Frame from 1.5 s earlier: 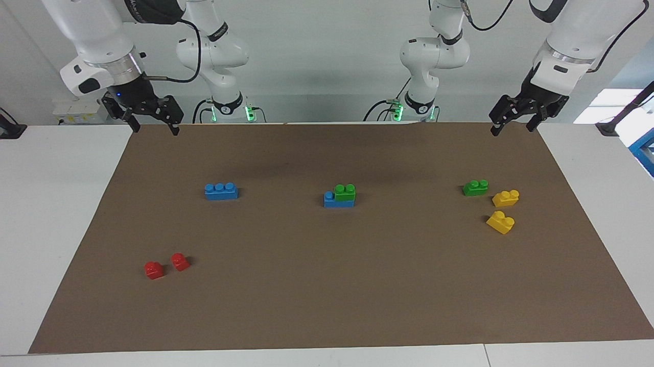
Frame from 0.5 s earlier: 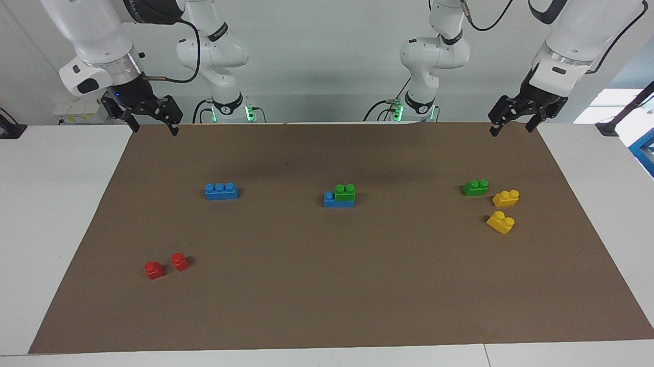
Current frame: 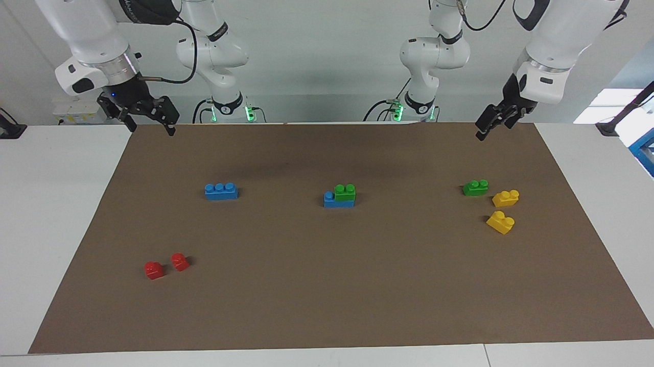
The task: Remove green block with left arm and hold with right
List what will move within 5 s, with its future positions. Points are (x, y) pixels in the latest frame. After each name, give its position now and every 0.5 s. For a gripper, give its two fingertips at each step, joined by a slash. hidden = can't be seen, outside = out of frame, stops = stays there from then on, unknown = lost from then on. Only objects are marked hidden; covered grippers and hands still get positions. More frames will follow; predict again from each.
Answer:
robot's left gripper: (480, 138)/(505, 126) (468, 141)/(488, 125) (468, 141)/(488, 125) (464, 144)/(481, 126) (464, 145)/(481, 126) (464, 145)/(480, 127) (463, 147)/(476, 128) stops
robot's right gripper: (136, 129)/(171, 133) (136, 129)/(170, 135) (174, 128)/(192, 145) (215, 133)/(218, 158) (243, 139)/(240, 168) (260, 148)/(254, 177) (273, 155)/(269, 182) (274, 155)/(272, 181) (276, 154)/(274, 181) (277, 155)/(276, 181) (280, 154)/(280, 180)

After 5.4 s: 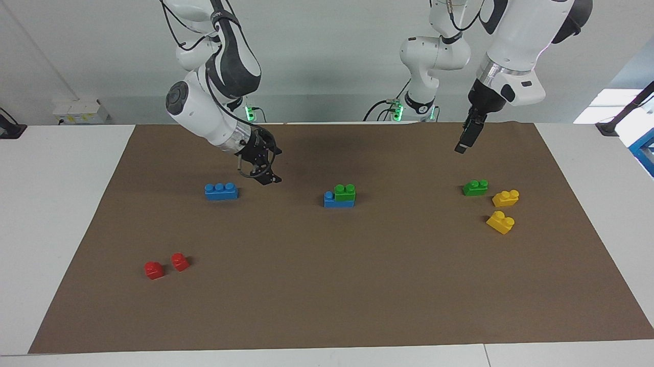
robot's left gripper: (461, 150)/(467, 129) (460, 151)/(466, 129) (460, 151)/(466, 129) (460, 152)/(463, 129) (459, 152)/(461, 129) (459, 152)/(461, 129) (451, 153)/(446, 129) (432, 149)/(424, 126) (433, 149)/(424, 126) (410, 150)/(401, 128) (388, 161)/(378, 139)

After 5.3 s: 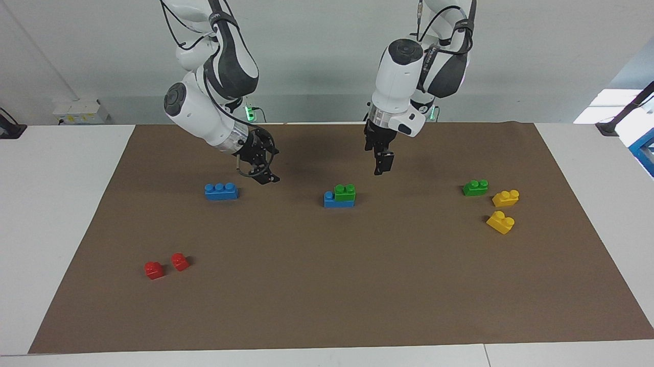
robot's left gripper: (379, 174)/(369, 151) (374, 185)/(363, 163) (360, 191)/(350, 169) (354, 194)/(345, 172) (351, 195)/(342, 174) (351, 198)/(342, 176) stops
robot's right gripper: (277, 154)/(278, 180) (277, 160)/(277, 186) (295, 172)/(293, 197) (307, 178)/(305, 202) (316, 180)/(316, 203) (322, 182)/(324, 204) (325, 187)/(328, 209) (326, 195)/(328, 217) (330, 193)/(333, 215) (332, 196)/(334, 213) (332, 202)/(333, 211)

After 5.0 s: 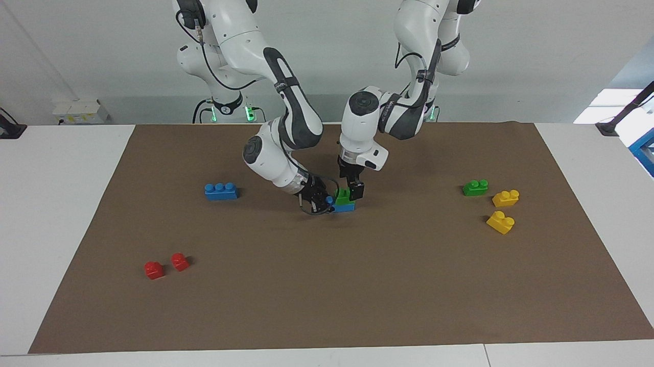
green block: (345, 197) (344, 198) (344, 197) (344, 197) (346, 195) (353, 185) (381, 169) (427, 158) (470, 160) (477, 177) (472, 193)
blue block: (339, 205) (338, 206) (338, 206) (338, 206) (339, 206) (339, 208) (313, 211) (267, 218) (236, 224) (225, 226) (221, 226)
robot's left gripper: (352, 200)/(343, 179) (353, 201)/(343, 180) (351, 203)/(342, 184) (351, 203)/(347, 195) (354, 202)/(350, 194) (363, 191)/(358, 183) (381, 177)/(378, 169) (436, 164)/(438, 156) (478, 167)/(485, 162) (475, 187)/(483, 183) (476, 196)/(483, 192)
robot's right gripper: (332, 202)/(333, 211) (331, 203)/(332, 211) (331, 203)/(332, 211) (332, 203)/(333, 211) (334, 203)/(335, 212) (332, 206)/(333, 214) (318, 209)/(318, 218) (256, 217)/(256, 227) (230, 223)/(230, 233) (216, 226)/(216, 236) (215, 225)/(215, 234)

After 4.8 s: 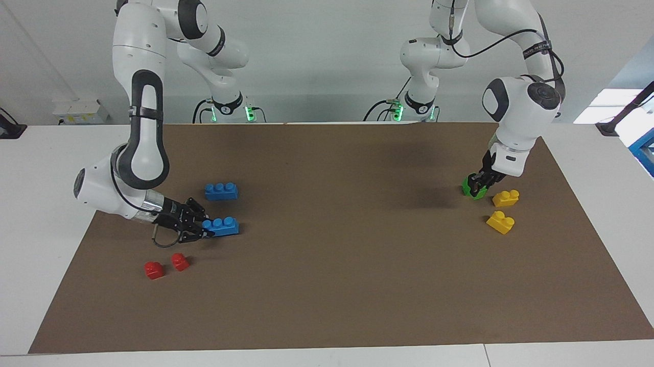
green block: (474, 188) (470, 199) (466, 210) stops
robot's left gripper: (474, 194)/(483, 191) (477, 206)/(482, 200) (472, 220)/(475, 212) (470, 224)/(472, 216) (470, 230)/(476, 211) (481, 225)/(493, 207) (499, 196)/(522, 184) (504, 156)/(534, 149) (502, 130)/(536, 128) (490, 136)/(523, 135) (488, 135)/(520, 134)
robot's right gripper: (215, 225)/(214, 235) (216, 225)/(215, 234) (216, 224)/(215, 235) (212, 208)/(210, 232) (193, 177)/(192, 201) (176, 149)/(189, 165) (155, 127)/(186, 134) (143, 127)/(180, 126) (138, 126)/(175, 126) stops

